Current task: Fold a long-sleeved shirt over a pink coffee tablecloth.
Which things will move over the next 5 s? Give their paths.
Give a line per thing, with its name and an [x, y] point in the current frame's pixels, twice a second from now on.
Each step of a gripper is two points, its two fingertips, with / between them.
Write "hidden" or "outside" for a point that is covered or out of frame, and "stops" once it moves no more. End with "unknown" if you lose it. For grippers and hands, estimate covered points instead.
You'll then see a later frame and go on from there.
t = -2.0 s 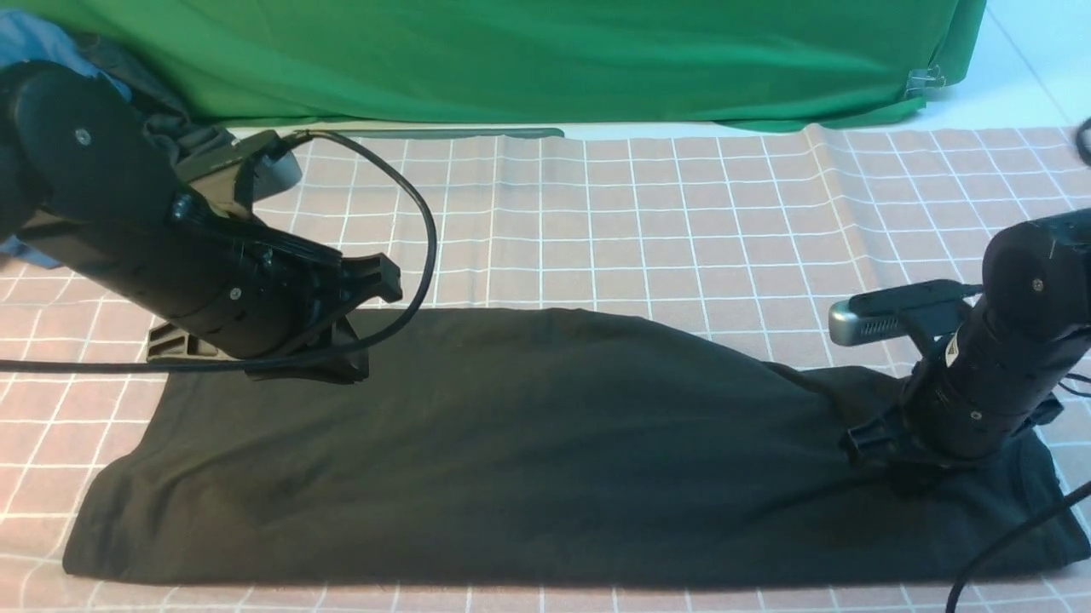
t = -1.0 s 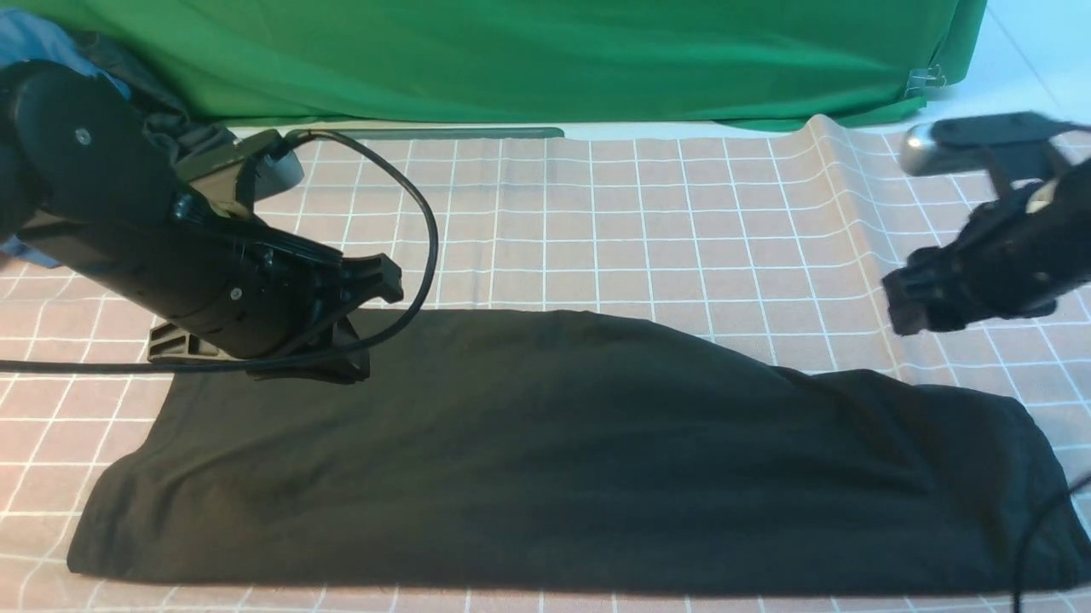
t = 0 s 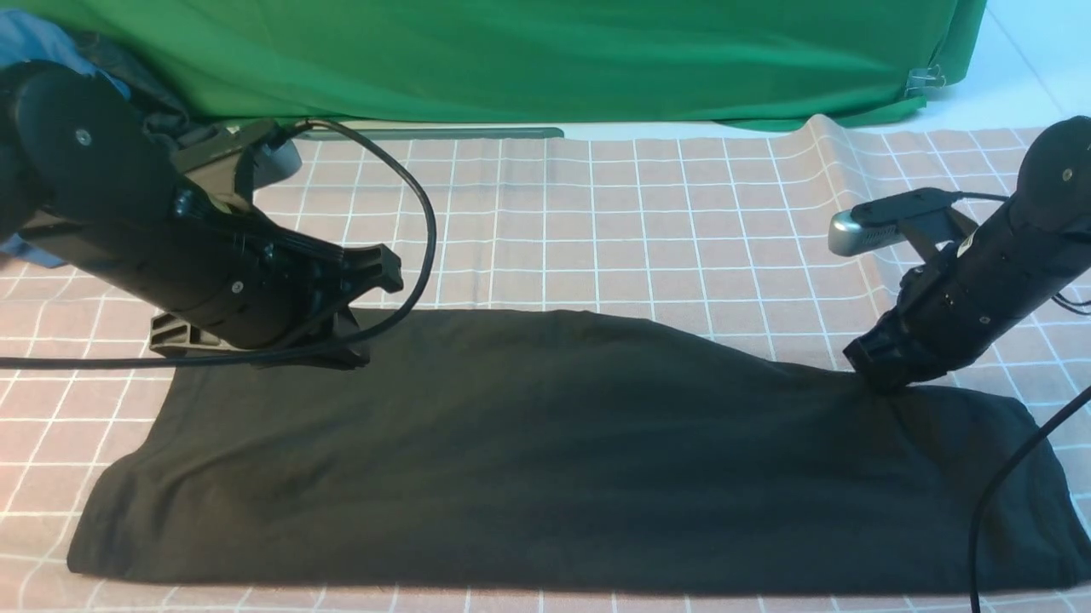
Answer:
dark long-sleeved shirt: [563, 455] [571, 448] [571, 448] [571, 448] [571, 448] [574, 447] [613, 442] [577, 427] [498, 423] [457, 435] [443, 440]
robot's left gripper: [356, 350]/[358, 350] [354, 358]/[356, 357] [337, 326]/[339, 325] [247, 366]/[249, 365] [184, 425]/[187, 424] [184, 436]/[186, 436] [182, 436]/[185, 435] [179, 410]/[181, 409] [184, 397]/[186, 397] stops
robot's right gripper: [874, 385]/[879, 383] [885, 371]/[897, 367] [997, 466]/[1074, 454] [987, 477]/[1065, 470] [998, 472]/[1076, 466] [1007, 478]/[1026, 476] outside [929, 242]/[946, 244] [569, 207]/[587, 210] [385, 302]/[403, 306] [279, 339]/[314, 346]

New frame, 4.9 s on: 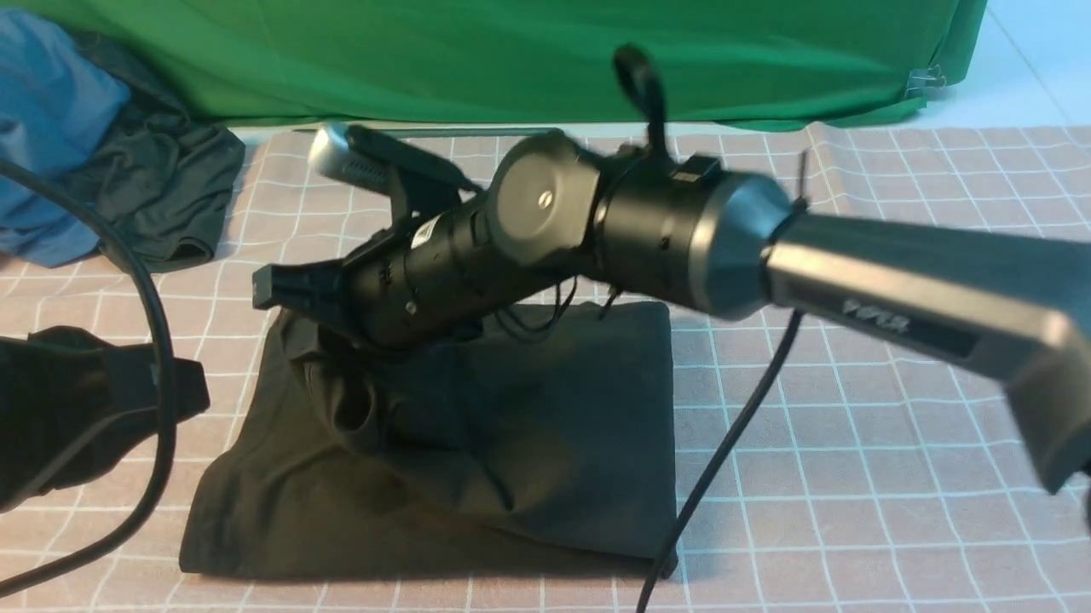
dark long-sleeved shirt: [443, 439] [442, 441] [442, 441] [442, 441] [433, 446] [426, 450] stops
robot's left gripper: [184, 388]/[187, 388] [193, 407]/[195, 406] [407, 349]/[409, 348] [413, 421]/[415, 421] [286, 489]/[288, 489] [368, 444]/[370, 444] [353, 539]/[355, 538] [226, 439]/[228, 438] [175, 416]/[225, 398] [224, 434]/[232, 432] [197, 399]/[206, 398]
robot's right gripper: [287, 335]/[311, 339] [359, 307]/[400, 303] [685, 232]/[690, 230] [729, 346]/[733, 343] [721, 333]/[726, 331] [687, 320]/[691, 318] [672, 326]/[677, 324] stops

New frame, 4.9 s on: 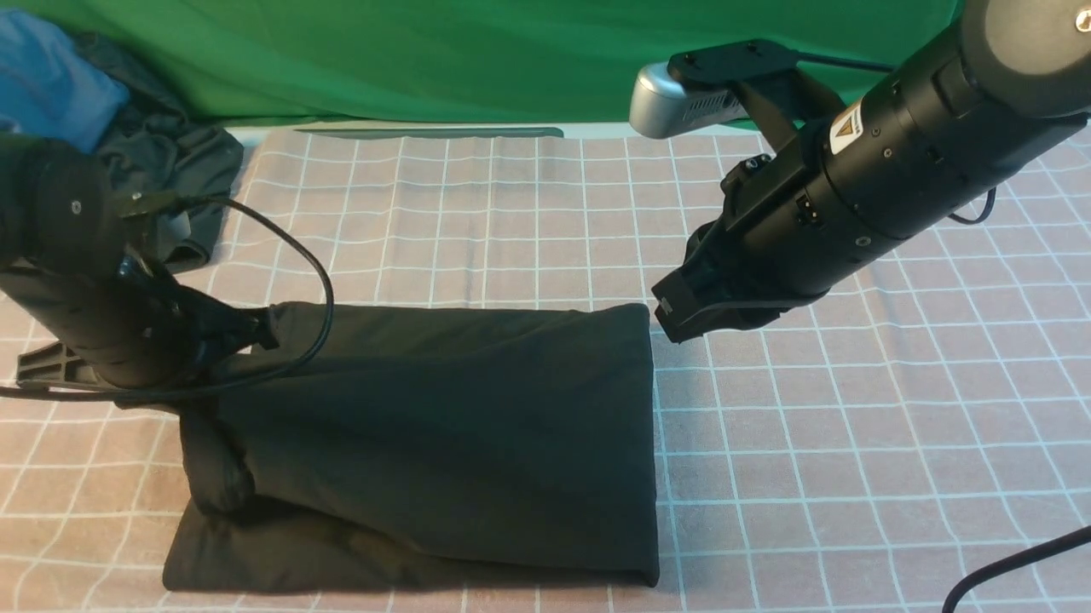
robot's left gripper: [199, 401]/[206, 399] [149, 422]/[212, 410] [172, 516]/[247, 500] [212, 491]/[257, 487] [206, 478]/[210, 478] [142, 473]/[146, 473] [109, 468]/[116, 468] [241, 356]/[248, 353] [234, 478]/[241, 475] [199, 366]/[207, 363] [135, 425]/[144, 422]
robot's right gripper: [667, 319]/[672, 317] [666, 319]/[671, 317] [665, 316]/[670, 314] [664, 314]/[668, 311] [664, 314]/[668, 311] [664, 314]/[668, 311] [664, 312]/[668, 310] [659, 334]/[663, 332] [648, 332]/[655, 329] [633, 295]/[686, 282] [605, 356]/[663, 342]

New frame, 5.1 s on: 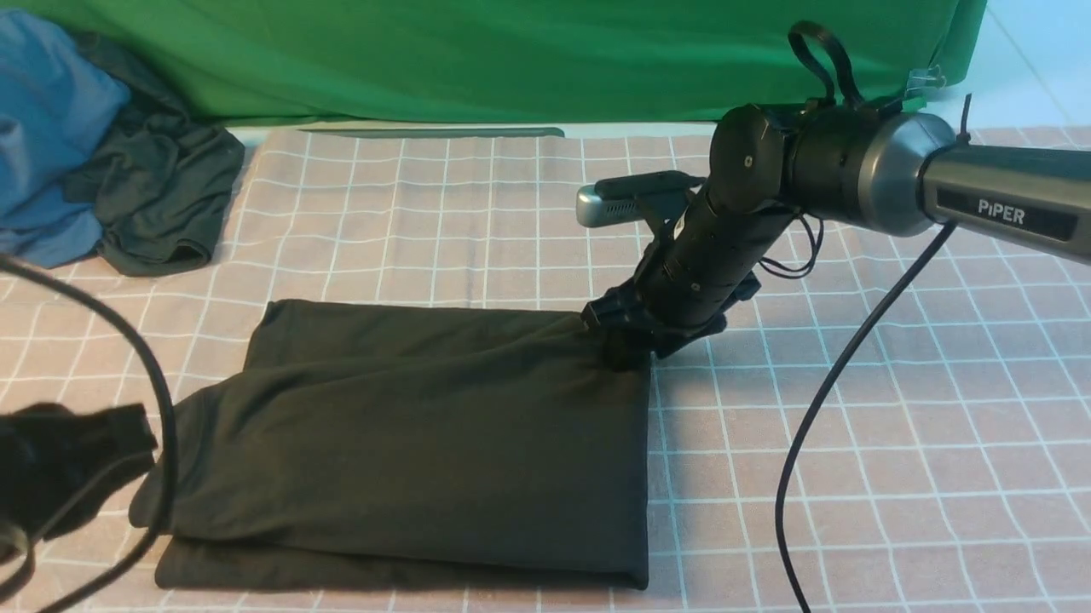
dark long-sleeved shirt: [409, 448] [473, 407] [523, 377] stops
robot's left gripper: [129, 451]/[138, 448] [128, 489]/[137, 486] [125, 489]/[134, 486] [119, 505]/[129, 502] [115, 497]/[127, 494] [115, 461]/[127, 458] [130, 492]/[141, 489] [114, 459]/[127, 453] [67, 452]/[82, 449] [71, 524]/[86, 523] [67, 522]/[86, 520]
robot's right gripper: [608, 360]/[654, 350] [639, 308]/[646, 306] [693, 239]/[718, 233] [923, 12]/[929, 9] outside outside outside outside outside stops

